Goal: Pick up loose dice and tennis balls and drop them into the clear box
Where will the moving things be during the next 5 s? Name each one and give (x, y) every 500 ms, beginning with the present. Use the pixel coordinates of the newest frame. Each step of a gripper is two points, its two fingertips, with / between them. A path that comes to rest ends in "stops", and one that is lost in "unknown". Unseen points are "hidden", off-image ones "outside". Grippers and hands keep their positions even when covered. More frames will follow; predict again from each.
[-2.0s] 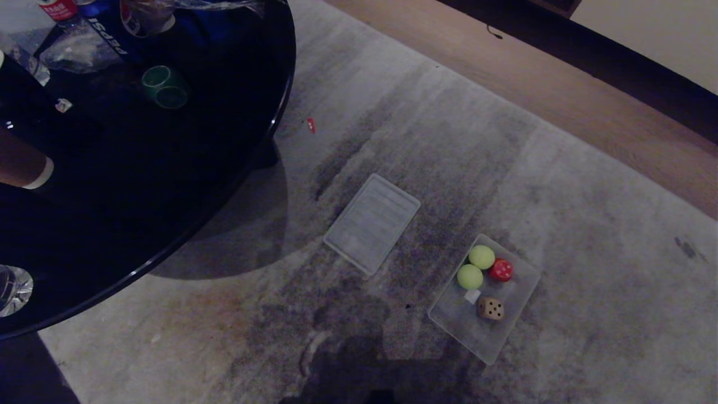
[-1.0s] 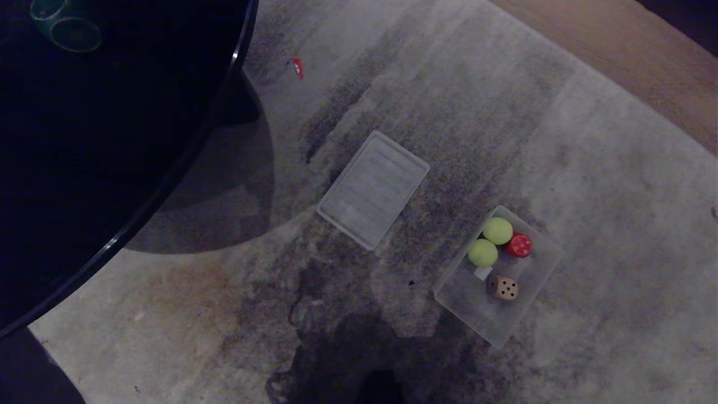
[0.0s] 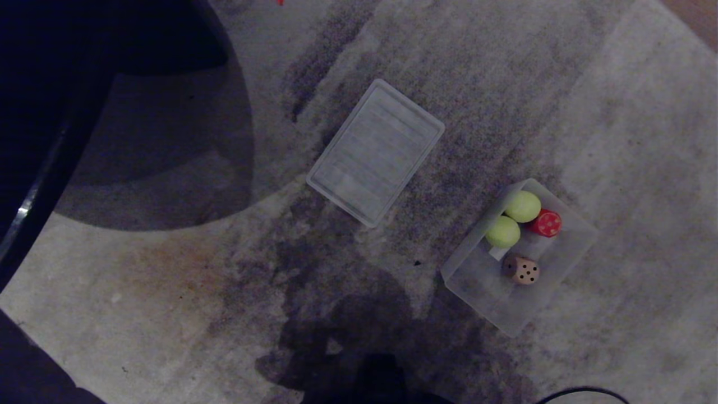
yellow die: hidden hidden hidden (647, 334) (563, 284) (522, 273) (481, 263) stops
robot's right gripper: outside outside outside (632, 314)/(663, 322) (532, 282)/(557, 288) (506, 301)/(540, 308) (518, 308)/(562, 318) (576, 345)/(592, 347) (658, 393)/(659, 393) outside outside

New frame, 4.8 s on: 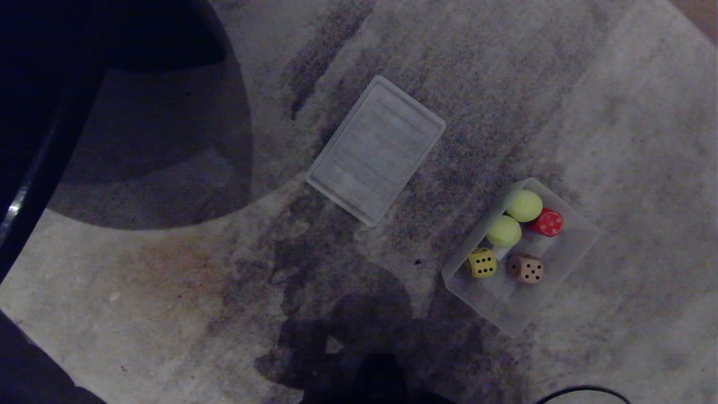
yellow die: (481, 263) (481, 263) (481, 263) (481, 263) (481, 263) (481, 263) (476, 268) (469, 277) (463, 287) (457, 298) (454, 310)

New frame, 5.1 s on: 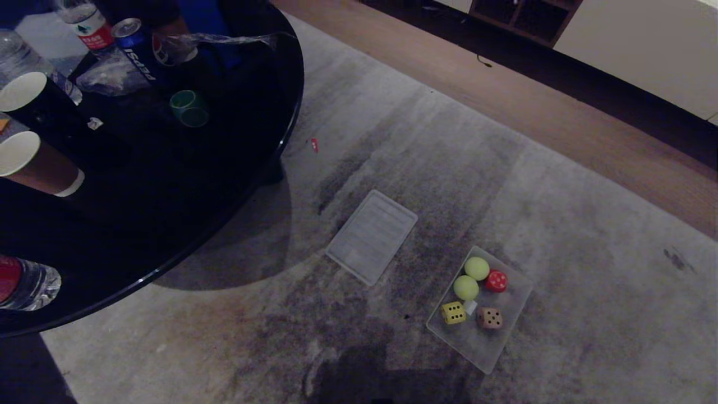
yellow die: (453, 313) (450, 325) (449, 339) (448, 354) (447, 366) (446, 374) (445, 382) (486, 397) hidden hidden hidden

